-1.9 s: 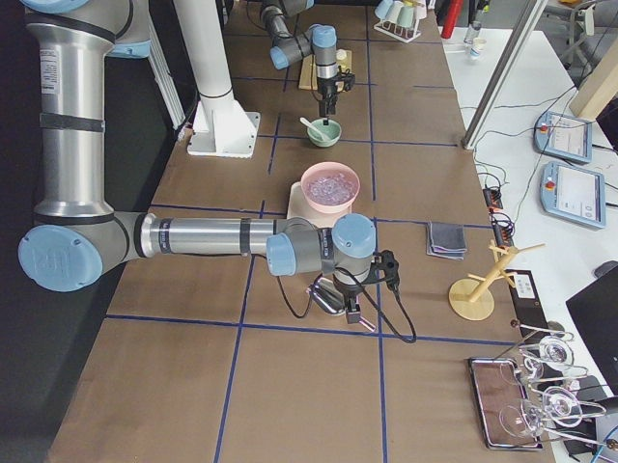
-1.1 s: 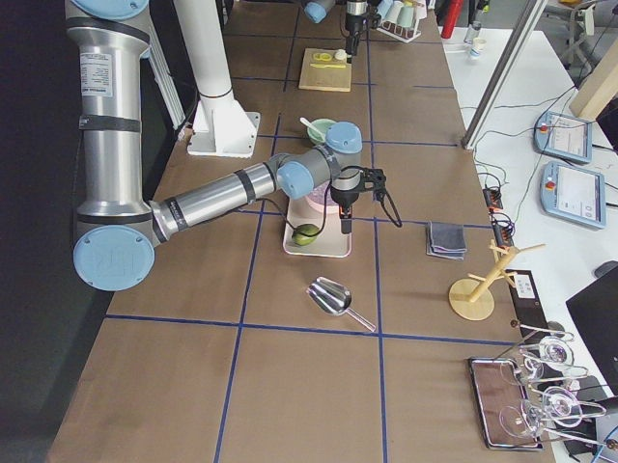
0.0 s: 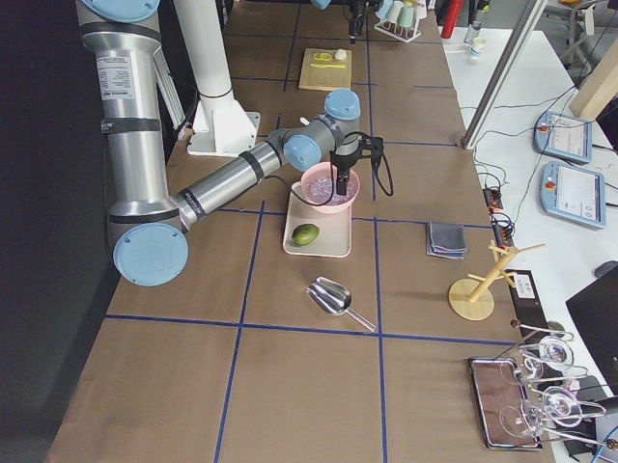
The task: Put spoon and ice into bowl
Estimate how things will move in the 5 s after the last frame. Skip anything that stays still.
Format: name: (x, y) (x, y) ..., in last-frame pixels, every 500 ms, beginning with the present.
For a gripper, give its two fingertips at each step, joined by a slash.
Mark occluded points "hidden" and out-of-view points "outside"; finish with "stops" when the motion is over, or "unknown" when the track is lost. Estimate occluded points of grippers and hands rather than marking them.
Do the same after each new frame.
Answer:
clear ice cube: (328, 194) (328, 194) (328, 194) (328, 194) (328, 194) (329, 192) (331, 186) (333, 181) (332, 164) (329, 138) (327, 130)
left gripper: (342, 195)/(342, 192) (331, 194)/(330, 191) (321, 194)/(319, 190) (326, 196)/(322, 191) (329, 196)/(325, 192) (330, 193)/(327, 190) (332, 187)/(329, 185) (334, 182)/(331, 180) (333, 165)/(330, 162) (330, 139)/(327, 136) (328, 130)/(325, 127)
right gripper: (352, 44)/(352, 41) (350, 32)/(350, 29) (349, 21)/(349, 18) stops

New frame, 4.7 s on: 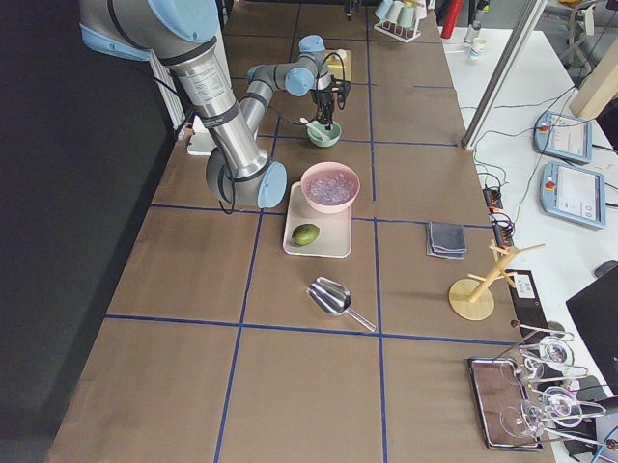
left gripper: (329, 129)/(326, 126) (328, 131)/(324, 128) (326, 132)/(322, 129) (324, 134)/(320, 130) (344, 156)/(342, 152) (363, 187)/(362, 185) (374, 232)/(370, 234) (361, 265)/(359, 264) (347, 297)/(347, 293) (335, 309)/(335, 305) (322, 320)/(322, 316)

